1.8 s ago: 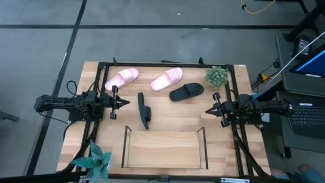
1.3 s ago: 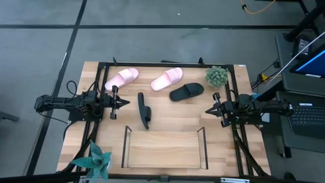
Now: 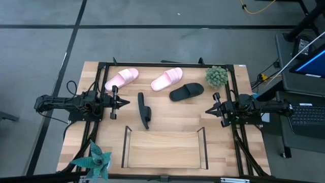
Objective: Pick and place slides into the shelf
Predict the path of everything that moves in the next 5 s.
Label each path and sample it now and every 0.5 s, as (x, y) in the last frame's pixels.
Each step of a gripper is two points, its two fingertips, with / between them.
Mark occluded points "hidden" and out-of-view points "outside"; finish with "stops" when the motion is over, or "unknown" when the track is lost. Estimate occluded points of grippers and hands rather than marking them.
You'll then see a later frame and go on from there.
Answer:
robot's left gripper: (130, 103)/(130, 103) (130, 103)/(130, 103) (130, 103)/(130, 103) (130, 103)/(130, 103) (130, 103)/(130, 103) (130, 102)/(130, 102) (130, 102)/(130, 102) (131, 102)/(131, 102) (130, 98)/(130, 98) (136, 94)/(136, 94) (145, 94)/(145, 94)
robot's right gripper: (206, 113)/(205, 112) (206, 113)/(205, 112) (206, 113)/(206, 112) (206, 113)/(206, 112) (206, 113)/(206, 112) (206, 112)/(206, 112) (206, 112)/(206, 112) (206, 110)/(206, 110) (206, 108)/(206, 108) stops

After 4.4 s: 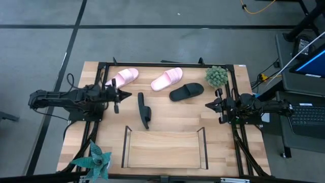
robot's left gripper: (133, 94)/(133, 94) (144, 94)/(144, 94) (147, 92)/(147, 92) (147, 93)/(147, 93) (148, 100)/(148, 100) (153, 98)/(153, 98) (156, 108)/(156, 108) (154, 114)/(154, 114) (154, 112)/(154, 112) (155, 109)/(154, 113) (156, 114)/(155, 118)

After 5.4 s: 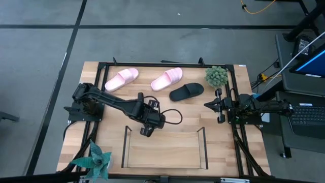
black slide sandal: (144, 110) (144, 110) (144, 110) (144, 110) (143, 110) (141, 111) (138, 113) (136, 114) stops
robot's left gripper: (157, 118)/(156, 122) (152, 120)/(151, 123) (148, 115)/(147, 118) (148, 115)/(147, 118) (148, 115)/(146, 118) (146, 114)/(144, 117) (145, 116)/(144, 119) (144, 119)/(143, 122) (144, 121)/(144, 125) (143, 121)/(143, 124) (143, 118)/(143, 122)

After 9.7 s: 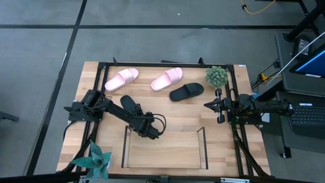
black slide sandal: (133, 111) (133, 111) (133, 111) (132, 110) (135, 111) (140, 115) (141, 117) (141, 119) (147, 126) (145, 128) (147, 123)
robot's left gripper: (139, 113)/(140, 118) (139, 113)/(140, 118) (138, 112)/(139, 115) (137, 114)/(137, 114) (141, 111)/(141, 111) (143, 114)/(143, 114) (144, 112)/(144, 112) (143, 115)/(143, 115) (146, 120)/(146, 120) (147, 122)/(147, 122) (148, 120)/(148, 120)

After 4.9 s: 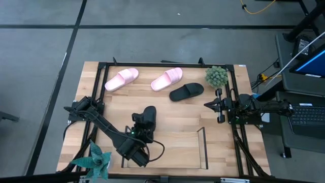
black slide sandal: (147, 124) (149, 119) (147, 126) (150, 136) (152, 142) (153, 142) (153, 148) stops
robot's left gripper: (148, 121)/(148, 121) (149, 120)/(149, 120) (147, 127)/(147, 127) (149, 139)/(149, 139) (151, 144)/(151, 144) (152, 151)/(152, 151) (153, 161)/(153, 161) (155, 160)/(155, 160) (156, 154)/(156, 155) (158, 147)/(158, 147) (162, 140)/(162, 140)

